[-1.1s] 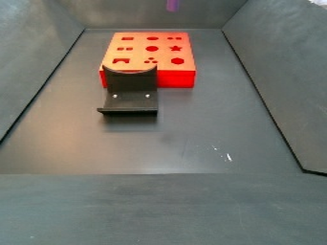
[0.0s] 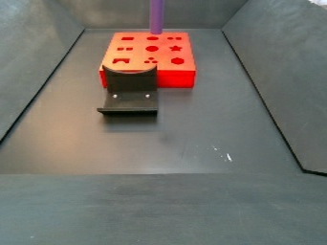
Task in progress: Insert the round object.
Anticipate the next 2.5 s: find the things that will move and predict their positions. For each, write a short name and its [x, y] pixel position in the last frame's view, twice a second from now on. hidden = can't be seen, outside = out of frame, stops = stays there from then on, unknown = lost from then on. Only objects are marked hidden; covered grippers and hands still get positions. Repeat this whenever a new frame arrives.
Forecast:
purple cylinder peg: [156, 16] [156, 20] [152, 23] [150, 25] [154, 25] [156, 26]

